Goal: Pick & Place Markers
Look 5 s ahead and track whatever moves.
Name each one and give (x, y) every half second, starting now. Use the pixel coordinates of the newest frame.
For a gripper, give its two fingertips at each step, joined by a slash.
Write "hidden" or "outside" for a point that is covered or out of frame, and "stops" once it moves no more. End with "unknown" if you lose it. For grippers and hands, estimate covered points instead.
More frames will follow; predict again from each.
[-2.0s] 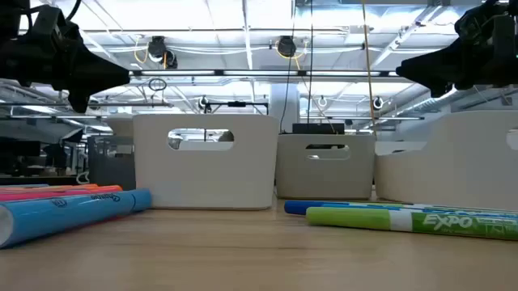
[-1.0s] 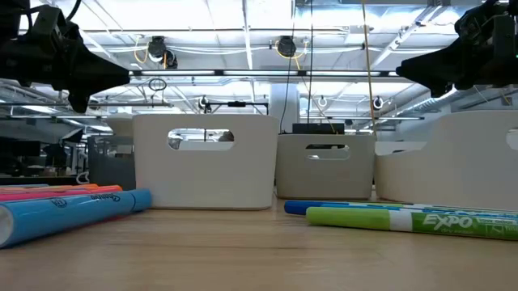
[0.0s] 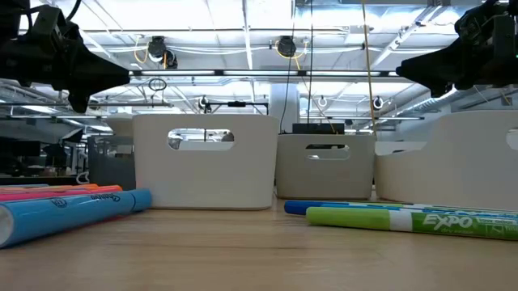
robot's right gripper: (403, 85)/(400, 88) (403, 85)/(400, 88) (403, 85)/(400, 89) (403, 85)/(400, 88) (403, 85)/(400, 89) (404, 65)/(400, 75) (404, 56)/(400, 65) (395, 77)/(410, 83) (400, 141)/(420, 143) (398, 177)/(418, 177) (404, 192)/(424, 190)

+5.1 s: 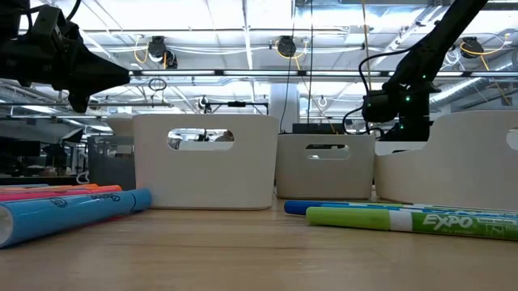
green-capped marker: hidden hidden hidden (395, 108) (434, 92) (463, 111) (465, 120) hidden hidden hidden hidden
robot's right gripper: (405, 192)/(423, 190) (413, 192)/(415, 191) (398, 162)/(400, 162) (372, 99)/(373, 100) (448, 101)/(448, 102) (461, 120)/(462, 123) (450, 121)/(453, 127) (420, 103)/(420, 111) (365, 90)/(365, 91) (363, 78)/(368, 75) (359, 146)/(361, 145)

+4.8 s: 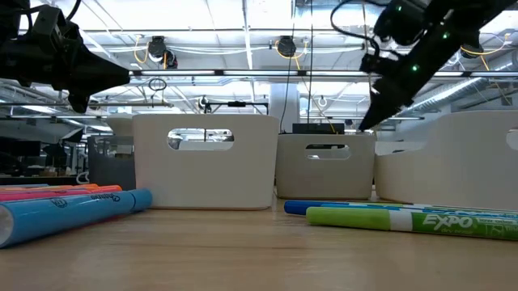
white bin with scooped sides: (469, 160) (470, 160) (472, 160) (472, 157) (462, 145) (460, 136) (471, 159) stops
robot's right gripper: (358, 130)/(362, 128) (359, 177)/(358, 176) (365, 191)/(362, 192) (365, 189)/(363, 189) (362, 183)/(360, 181) (363, 188)/(361, 186) (357, 173)/(354, 170) (349, 129)/(346, 128) (359, 169)/(352, 168) (362, 185)/(355, 182) (370, 200)/(363, 197)

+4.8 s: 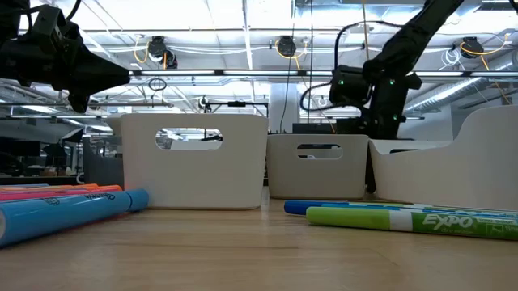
black-capped marker: hidden hidden hidden hidden (385, 104) (445, 115) (481, 122) hidden hidden hidden hidden
robot's right gripper: (365, 196)/(358, 193) (371, 200)/(367, 198) (367, 188)/(367, 188) (357, 132)/(357, 131) (379, 90)/(378, 91) (469, 105)/(468, 107) (473, 117)/(470, 128) (464, 112)/(459, 127) (395, 94)/(390, 106) (388, 138)/(387, 137) (397, 176)/(393, 173)

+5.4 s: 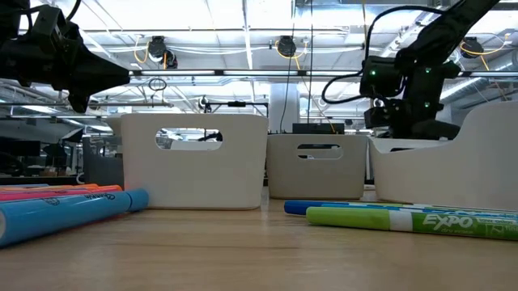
red-capped marker: hidden hidden (403, 189) (398, 174) (384, 136) (375, 98) (440, 64) hidden hidden hidden hidden
white bin with scooped sides: (476, 158) (496, 163) (510, 166) (513, 166) (513, 166) (513, 166) (513, 166) (513, 166) (512, 166) (507, 166) (490, 167)
robot's right gripper: (397, 189)/(392, 187) (402, 192)/(396, 188) (401, 191)/(397, 188) (403, 198)/(403, 197) (384, 156)/(384, 155) (370, 99)/(370, 99) (446, 38)/(444, 41) outside (495, 156)/(473, 169) (437, 163)/(434, 163) (393, 166)/(393, 166)

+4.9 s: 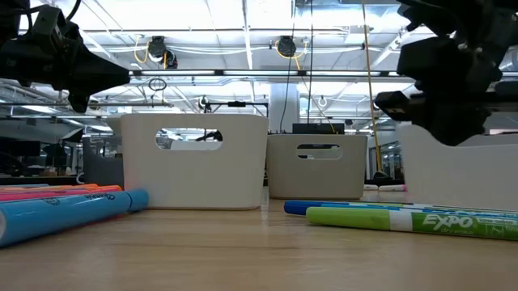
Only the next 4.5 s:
white bin with scooped sides: (494, 167) (474, 168) (474, 168) (471, 144) (459, 160) (455, 159) (450, 158) stops
beige bin with handle slots: (317, 167) (317, 167) (317, 167) (317, 167) (317, 167) (311, 167) (302, 167) stops
dark grey bin: (125, 165) (125, 165) (125, 165) (125, 165) (125, 165) (120, 165) (113, 165) stops
robot's right gripper: (401, 170)/(401, 170) (389, 111)/(389, 111) outside outside (516, 157)/(516, 157) (462, 165)/(462, 165) (450, 149)/(450, 149) (378, 86)/(378, 86) (379, 147)/(380, 147) (386, 170)/(384, 168)

